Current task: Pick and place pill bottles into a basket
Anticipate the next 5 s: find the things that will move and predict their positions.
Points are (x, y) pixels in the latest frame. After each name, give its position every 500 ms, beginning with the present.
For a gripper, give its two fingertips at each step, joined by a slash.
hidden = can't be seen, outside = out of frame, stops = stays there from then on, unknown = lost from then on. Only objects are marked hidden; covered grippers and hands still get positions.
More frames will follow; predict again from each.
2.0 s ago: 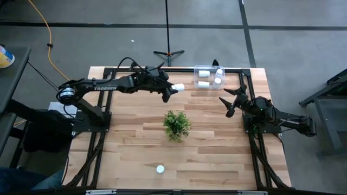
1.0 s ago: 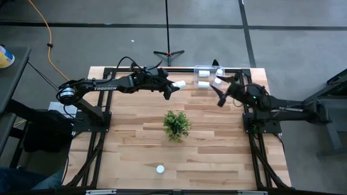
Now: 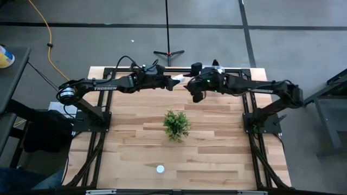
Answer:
white pill bottle: (178, 79) (178, 77) (178, 77) (178, 76) (178, 75) (178, 75) (178, 75) (178, 75) (180, 73) (184, 66) (189, 61)
robot's left gripper: (176, 80)/(179, 81) (176, 79)/(180, 80) (177, 77)/(180, 78) (178, 77)/(181, 76) (178, 77)/(181, 77) (178, 76)/(181, 75) (178, 76)/(181, 75) (177, 75)/(182, 75) (176, 73)/(179, 72) (172, 69)/(175, 71) (161, 65)/(164, 68)
robot's right gripper: (184, 86)/(184, 76) (181, 84)/(180, 74) (178, 81)/(178, 72) (179, 80)/(178, 71) (180, 79)/(179, 70) (179, 79)/(179, 70) (179, 77)/(179, 71) (179, 76)/(179, 71) (180, 75)/(180, 69) (183, 68)/(185, 62) (189, 66)/(190, 61)

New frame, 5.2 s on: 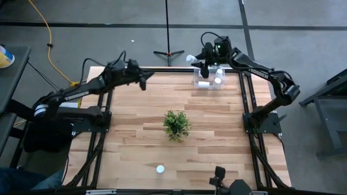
white pill bottle: (192, 60) (198, 58) (201, 59) (202, 61) (204, 63) (203, 62) (202, 69) (204, 75) (204, 76) stops
robot's left gripper: (154, 71)/(155, 72) (142, 84)/(142, 84) (139, 93)/(139, 93) (138, 104)/(138, 104) (134, 104)/(134, 104) stops
robot's right gripper: (191, 64)/(193, 59) (198, 63)/(199, 59) (200, 63)/(201, 59) (202, 64)/(203, 60) (204, 67)/(205, 62) (203, 66)/(204, 62) (203, 73)/(204, 69) (204, 79)/(205, 75) stops

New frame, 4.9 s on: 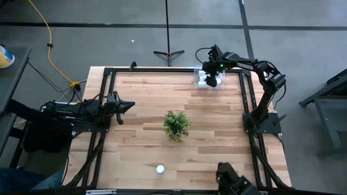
robot's left gripper: (135, 103)/(135, 103) (135, 103)/(135, 103) (134, 102)/(134, 102) (134, 102)/(134, 102) (134, 102)/(134, 102) (134, 102)/(134, 102) (135, 105)/(135, 105) (135, 104)/(136, 107) (137, 104)/(137, 111) (148, 115)/(147, 123) (155, 129)/(152, 137)
robot's right gripper: (205, 80)/(205, 75) (201, 72)/(203, 67) (197, 74)/(197, 72) (206, 87)/(206, 87) (221, 99)/(221, 99) (219, 106)/(219, 106) (218, 106)/(218, 106) (219, 101)/(219, 101) (218, 102)/(218, 102) stops

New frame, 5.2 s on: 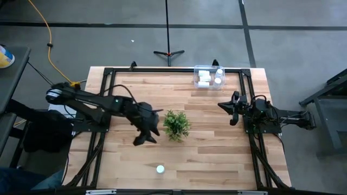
white pill bottle: (160, 169) (160, 169) (160, 169) (160, 169) (160, 169) (160, 169) (160, 169) (160, 170) (157, 167) (159, 155) (162, 140)
robot's left gripper: (158, 135)/(155, 142) (168, 143)/(165, 150) (161, 162)/(155, 176) (162, 161)/(157, 175) (164, 163)/(159, 176) (165, 163)/(160, 176) (163, 166)/(159, 176) (163, 167)/(160, 175) (160, 165)/(157, 172) (163, 156)/(161, 164) (165, 138)/(164, 145)

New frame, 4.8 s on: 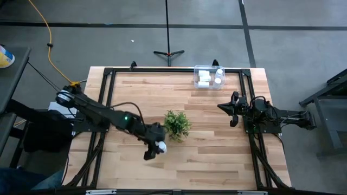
white pill bottle: (161, 147) (164, 128) (173, 112) (183, 103) (192, 95) (190, 88) (188, 84) (189, 84) stops
robot's left gripper: (164, 145)/(163, 152) (166, 125)/(165, 132) (175, 109)/(175, 116) (187, 96)/(188, 103) (192, 92)/(194, 99) (189, 84)/(192, 89) (186, 80)/(191, 84) (187, 81)/(191, 83) (188, 81)/(192, 83) stops
robot's right gripper: (217, 106)/(217, 106) (218, 105)/(218, 105) (218, 106)/(219, 100) (220, 104)/(221, 95) (213, 103)/(215, 93) (202, 101)/(205, 90) (195, 93)/(199, 82) (190, 92)/(192, 81) (189, 89)/(193, 78) stops

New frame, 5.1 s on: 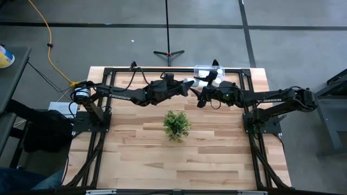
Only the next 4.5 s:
white pill bottle: (191, 82) (191, 82) (191, 83) (193, 81) (195, 79) (197, 77) (198, 77) (201, 73) (205, 69) (210, 66)
robot's left gripper: (189, 80)/(193, 81) (190, 80)/(193, 81) (190, 81)/(194, 82) (190, 81)/(196, 83) (185, 72)/(192, 76) (179, 82)/(181, 84) (159, 100)/(159, 100) (140, 105)/(140, 105) (138, 107)/(138, 107) (137, 107)/(138, 107)
robot's right gripper: (190, 88)/(194, 77) (190, 86)/(193, 79) (191, 87)/(193, 80) (190, 86)/(193, 80) (192, 85)/(194, 79) (196, 80)/(199, 74) (197, 80)/(200, 74) (199, 77)/(202, 72) (204, 73)/(207, 68) (209, 70)/(212, 66)

